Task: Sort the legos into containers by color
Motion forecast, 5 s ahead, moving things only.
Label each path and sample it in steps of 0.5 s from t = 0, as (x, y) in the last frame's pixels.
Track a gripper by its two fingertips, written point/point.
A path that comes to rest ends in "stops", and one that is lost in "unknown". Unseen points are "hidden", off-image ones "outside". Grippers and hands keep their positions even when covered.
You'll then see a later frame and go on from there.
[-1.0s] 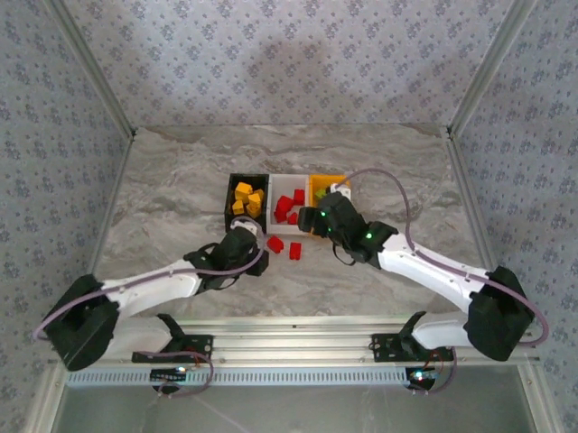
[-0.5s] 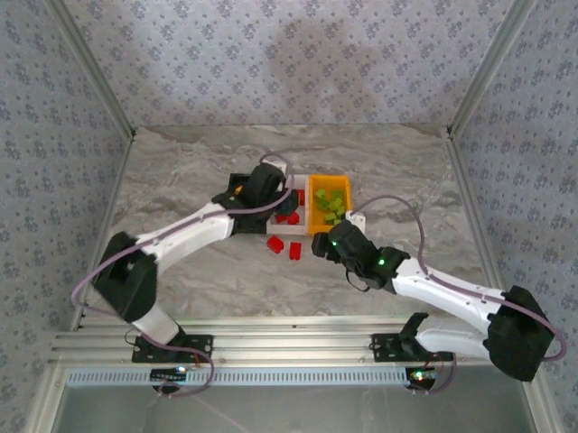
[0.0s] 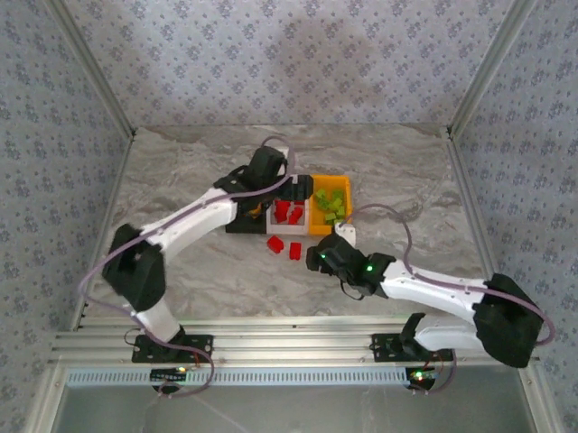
red lego brick: (295, 251) hidden hidden hidden hidden (294, 204) stops
red lego brick: (275, 244) (275, 244) (275, 244) (275, 244) (275, 244) (275, 244) (275, 244) hidden hidden hidden (286, 206)
robot's left gripper: (278, 184)/(308, 185) (239, 235)/(268, 236) (219, 256)/(248, 254) (217, 268)/(246, 264) (218, 272)/(246, 267) (221, 270)/(249, 266) (257, 251)/(284, 257) (261, 244)/(281, 250) (269, 252)/(281, 256) (285, 199)/(298, 201) (281, 188)/(311, 191)
robot's right gripper: (313, 254)/(340, 256) (289, 247)/(313, 248) (299, 250)/(310, 250) (301, 227)/(311, 228) (287, 185)/(298, 186) (283, 183)/(308, 186) (308, 216)/(334, 219) (320, 212)/(346, 217) (327, 214)/(354, 220) (332, 225)/(357, 231) (336, 225)/(363, 232)

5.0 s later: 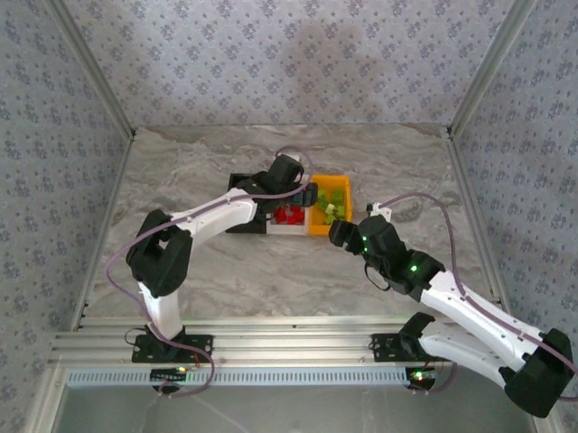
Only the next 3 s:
robot's left gripper: (281, 188)/(310, 191) (253, 189)/(285, 195) (150, 214)/(185, 204) (151, 215)/(184, 211) (161, 206)/(192, 203) stops
robot's right gripper: (336, 225)/(362, 232) (336, 225)/(367, 232) (353, 222)/(385, 232) (365, 230)/(396, 240) (370, 226)/(401, 235) (393, 217)/(427, 227) (392, 216)/(424, 220)

